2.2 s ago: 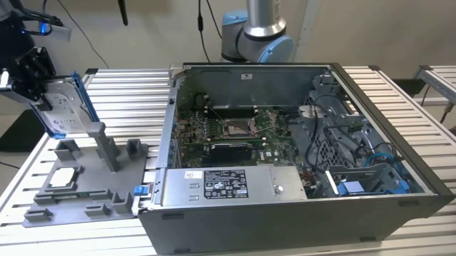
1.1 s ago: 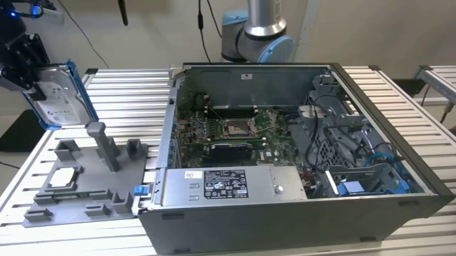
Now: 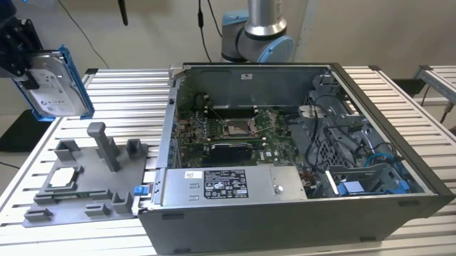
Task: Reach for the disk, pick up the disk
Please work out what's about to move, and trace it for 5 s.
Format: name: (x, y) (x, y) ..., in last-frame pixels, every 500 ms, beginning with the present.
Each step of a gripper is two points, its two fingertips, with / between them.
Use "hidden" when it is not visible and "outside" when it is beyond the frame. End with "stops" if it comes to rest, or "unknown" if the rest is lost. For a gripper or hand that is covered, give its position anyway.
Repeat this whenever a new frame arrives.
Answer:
hard disk in blue caddy: (54, 85) (51, 79) (47, 72) (43, 63) (37, 52) (31, 41) (29, 37) (27, 33) (24, 29) (27, 26) (36, 26)
gripper: (44, 91)/(44, 91) (41, 86)/(41, 86) (37, 79)/(37, 79) (32, 70)/(32, 70) (25, 59)/(25, 59) (18, 46)/(18, 46) (15, 41)/(15, 41) (15, 41)/(15, 41) (13, 38)/(13, 38) (9, 30)/(9, 30) (18, 30)/(18, 30)

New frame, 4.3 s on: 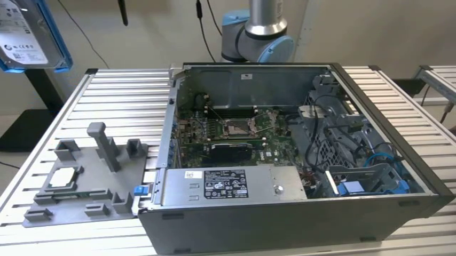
hard disk in blue caddy: (23, 26) (32, 26) (42, 26) (51, 25) (62, 25) (75, 25) (87, 24) (100, 24) (110, 24) (118, 24) (126, 24)
gripper: (9, 30)/(9, 30) (12, 30)/(12, 30) (28, 29)/(28, 29) (43, 29)/(43, 29) (59, 29)/(59, 29) (75, 29)/(75, 29) (89, 28)/(89, 28) (101, 28)/(101, 28) (112, 28)/(112, 28) (121, 28)/(121, 28) (131, 28)/(131, 28)

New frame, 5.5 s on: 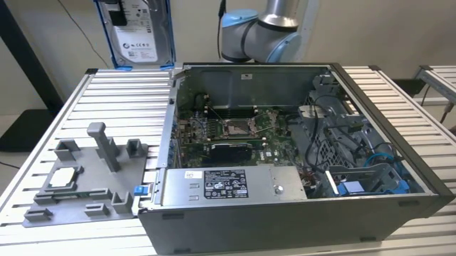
hard disk in blue caddy: (136, 24) (146, 24) (157, 24) (172, 24) (186, 23) (201, 23) (216, 23) (231, 23) (244, 23) (256, 23) (269, 23)
gripper: (140, 28)/(140, 28) (149, 27)/(149, 27) (162, 27)/(162, 27) (176, 27)/(176, 27) (190, 27)/(190, 27) (204, 27)/(204, 27) (222, 27)/(222, 27) (235, 27)/(235, 27) (248, 27)/(248, 27) (260, 27)/(260, 27) (272, 27)/(272, 27)

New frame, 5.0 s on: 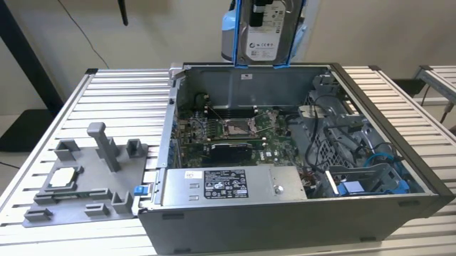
hard disk in blue caddy: (269, 23) (281, 23) (294, 23) (306, 23) (319, 23) (330, 23) (338, 24) (341, 25) (345, 26) (348, 27) (353, 31)
gripper: (272, 27)/(272, 27) (284, 27)/(284, 27) (296, 27)/(296, 27) (306, 27)/(306, 27) (317, 27)/(317, 27) (327, 26)/(327, 26) (336, 26)/(336, 26) (342, 26)/(342, 26) (342, 26)/(342, 26) (343, 28)/(343, 28) (347, 31)/(347, 31)

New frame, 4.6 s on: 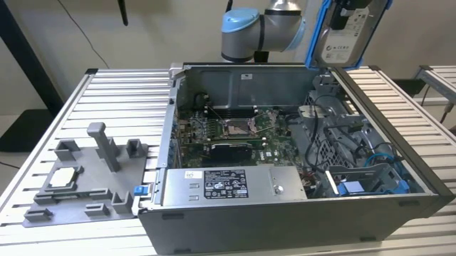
hard disk in blue caddy: (348, 27) (354, 31) (359, 36) (365, 40) (370, 44) (378, 51) (386, 58) (393, 64) (398, 71) (402, 78) (404, 83)
gripper: (344, 28)/(344, 28) (348, 32)/(348, 32) (353, 37)/(353, 37) (358, 42)/(358, 42) (364, 47)/(364, 47) (372, 54)/(372, 54) (380, 61)/(380, 61) (388, 69)/(388, 69) (395, 76)/(395, 76) (400, 82)/(400, 82) (400, 87)/(400, 87)

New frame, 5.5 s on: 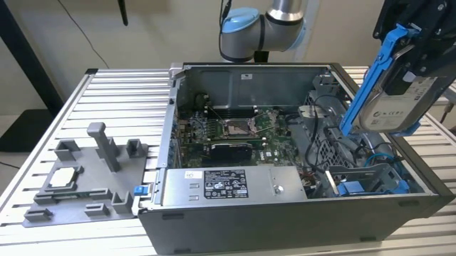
hard disk in blue caddy: (405, 88) (406, 93) (407, 97) (408, 100) (408, 102) (407, 104) (408, 114) (408, 119) (406, 119) stops
gripper: (401, 92)/(401, 92) (403, 96)/(403, 96) (403, 100)/(403, 100) (404, 103)/(404, 103) (404, 104)/(404, 104) (403, 107)/(403, 107) (403, 115)/(403, 115) (403, 122)/(403, 122) (402, 123)/(402, 123) (399, 120)/(399, 120) (398, 120)/(398, 120)

